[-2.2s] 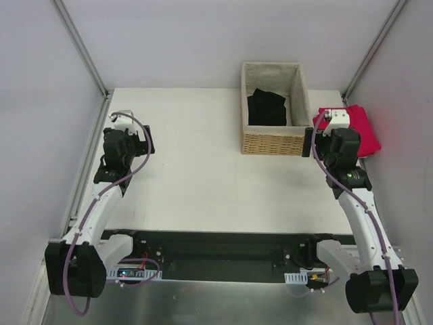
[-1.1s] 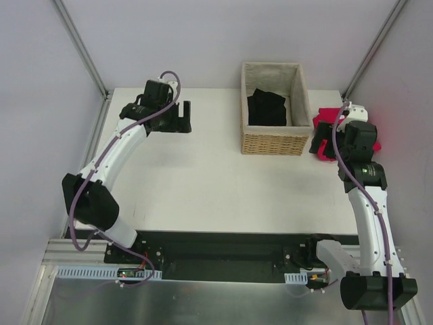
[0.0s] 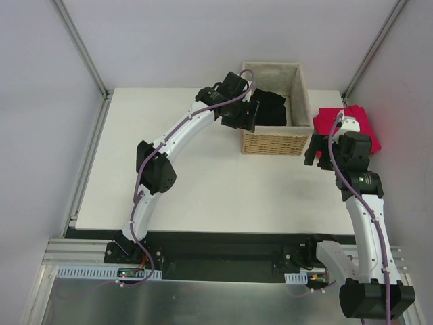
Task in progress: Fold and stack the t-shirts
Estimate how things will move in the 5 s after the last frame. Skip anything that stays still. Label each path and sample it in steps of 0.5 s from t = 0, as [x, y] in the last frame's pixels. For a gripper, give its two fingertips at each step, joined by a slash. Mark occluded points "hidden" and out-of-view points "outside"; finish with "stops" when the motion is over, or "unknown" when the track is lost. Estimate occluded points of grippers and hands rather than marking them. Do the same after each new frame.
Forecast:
wicker basket with cloth liner: [275, 110] [275, 110] [275, 110] [276, 117] [267, 137] [242, 143] [222, 143] [218, 147] [218, 148] stops
black t-shirt with daisy print: [267, 110] [267, 110] [267, 110] [269, 118] [261, 138] [236, 145] [216, 145] [212, 149] [212, 150] [211, 153] [210, 155]
robot's left gripper: [238, 127]/[254, 131] [239, 116]/[253, 119] [239, 112]/[253, 115] [242, 120]/[243, 120] [230, 143]/[231, 143] [197, 161]/[198, 161] [188, 163]/[189, 162] [182, 170]/[183, 170] [181, 175]/[188, 174] [167, 176]/[190, 174] [156, 161]/[179, 158]
robot's right gripper: [306, 153]/[332, 155] [303, 154]/[328, 156] [303, 155]/[327, 156] [302, 155]/[326, 156] [301, 155]/[326, 156] [297, 156]/[321, 157] [284, 160]/[306, 159] [253, 153]/[275, 146] [223, 147]/[243, 136] [221, 160]/[240, 150] [217, 168]/[233, 159]

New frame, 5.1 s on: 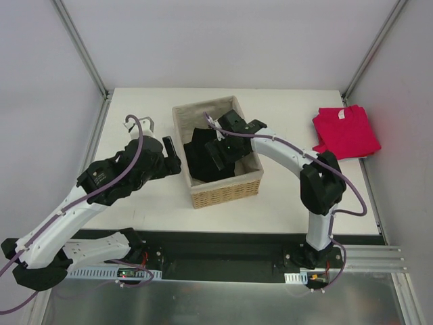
wicker basket with cloth liner: [217, 152] [217, 152] [217, 152] [217, 152] [217, 152] [217, 152] [217, 152] [217, 152] [217, 152] [202, 144] [181, 134]
black t-shirt with daisy print: [210, 155] [217, 125] [226, 90] [248, 101] [288, 90] [293, 121] [280, 176] [281, 181] stops
robot's left gripper: [155, 164]/[179, 160] [155, 169]/[177, 166] [160, 172]/[181, 170] [165, 174]/[185, 172] [170, 175]/[189, 174] [171, 177]/[190, 176] [171, 177]/[190, 176] [169, 177]/[188, 176] [169, 178]/[188, 177] [176, 176]/[191, 176] [177, 166]/[178, 166]
robot's right gripper: [217, 169]/[233, 160] [225, 161]/[226, 161] [249, 88]/[250, 88] [267, 77]/[268, 76] [312, 53]/[313, 53] [306, 104]/[307, 103] [298, 163]/[299, 163] [291, 171]/[292, 171] [280, 169]/[300, 169] [295, 144]/[320, 148] [294, 153]/[318, 156]

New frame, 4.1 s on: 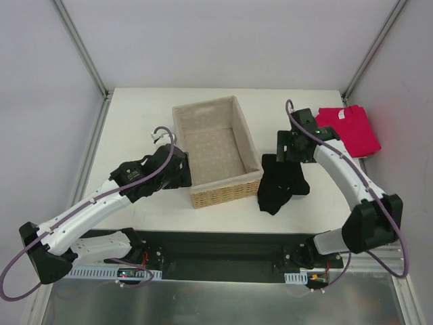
wicker basket with cloth liner: [217, 152] [196, 141] [175, 131] [155, 121] [149, 115] [141, 112] [136, 112] [136, 112] [136, 112] [136, 112] [130, 109]
robot's left gripper: [170, 178]/[189, 178] [183, 177]/[189, 177] [162, 159]/[164, 159] [123, 140]/[124, 139] [111, 123]/[112, 123] [90, 117]/[99, 118] [86, 101]/[109, 101] [144, 121]/[162, 125] [163, 128]/[179, 133] [157, 126]/[175, 130] [159, 125]/[160, 125]
robot's right gripper: [281, 160]/[303, 161] [295, 149]/[319, 152] [294, 153]/[318, 156] [293, 154]/[317, 156] [289, 155]/[312, 155] [273, 155]/[295, 153] [268, 157]/[290, 154] [267, 159]/[289, 155] [273, 163]/[296, 159] [273, 167]/[295, 163] [274, 167]/[296, 163]

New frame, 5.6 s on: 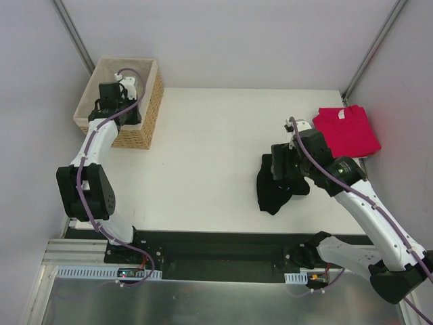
robot's left gripper: [137, 118]/[138, 118] [130, 115]/[131, 115] [114, 116]/[135, 115] [119, 111]/[129, 109] [122, 111]/[131, 110] [131, 113]/[131, 113] [135, 107]/[136, 107] [125, 107]/[140, 102] [128, 89]/[145, 85] [166, 114]/[182, 118] [178, 139]/[192, 142]
robot's right gripper: [273, 169]/[295, 165] [270, 167]/[293, 163] [268, 169]/[290, 164] [268, 169]/[290, 163] [268, 169]/[290, 163] [267, 168]/[289, 163] [266, 168]/[288, 162] [265, 168]/[287, 162] [268, 166]/[290, 161] [286, 169]/[308, 171] [282, 181]/[296, 185]

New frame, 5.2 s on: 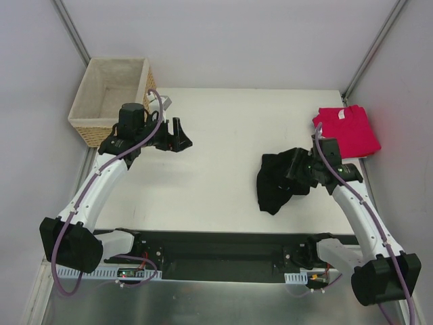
black t-shirt with daisy print: [281, 181] [276, 176] [266, 174] [234, 181] [220, 179] [233, 185] [235, 184] [235, 184] [230, 179] [212, 166] [204, 165]
robot's left gripper: [177, 139]/[192, 142] [175, 141]/[191, 145] [175, 143]/[191, 146] [180, 146]/[195, 149] [192, 151]/[206, 156] [193, 153]/[208, 158] [194, 184]/[209, 188] [207, 186]/[218, 189] [215, 178]/[215, 178] [193, 133]/[194, 133] [201, 130]/[202, 130]
robot's right gripper: [285, 175]/[297, 179] [285, 171]/[285, 171] [266, 150]/[266, 150] [234, 155]/[234, 155] [230, 151]/[230, 151] [267, 153]/[291, 151] [284, 156]/[311, 157] [282, 161]/[308, 162] stops

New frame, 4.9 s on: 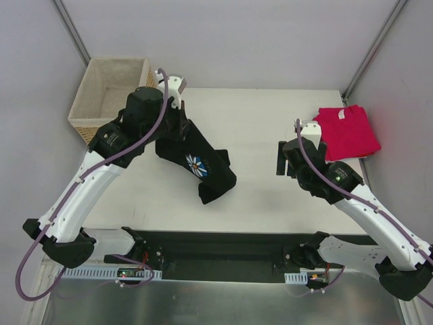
black t-shirt with daisy print: [197, 160] [224, 180] [254, 189] [256, 190] [256, 190] [251, 186] [241, 178] [228, 168] [202, 142] [208, 152] [210, 168]
robot's left gripper: [190, 125]/[191, 125] [248, 167]/[248, 167] [259, 157]/[277, 171] [213, 161]/[229, 169] [222, 176]/[235, 180] [229, 180]/[230, 180] [211, 141]/[212, 141] [200, 119]/[200, 119] [197, 98]/[197, 98] [213, 133]/[214, 133] [193, 190]/[193, 190]
robot's right gripper: [283, 162]/[307, 162] [285, 161]/[309, 161] [296, 157]/[321, 161] [307, 159]/[332, 165] [304, 167]/[327, 174] [296, 171]/[319, 177] [296, 172]/[318, 177] [296, 171]/[317, 176] [294, 171]/[315, 176] [285, 171]/[305, 176] [283, 171]/[304, 175]

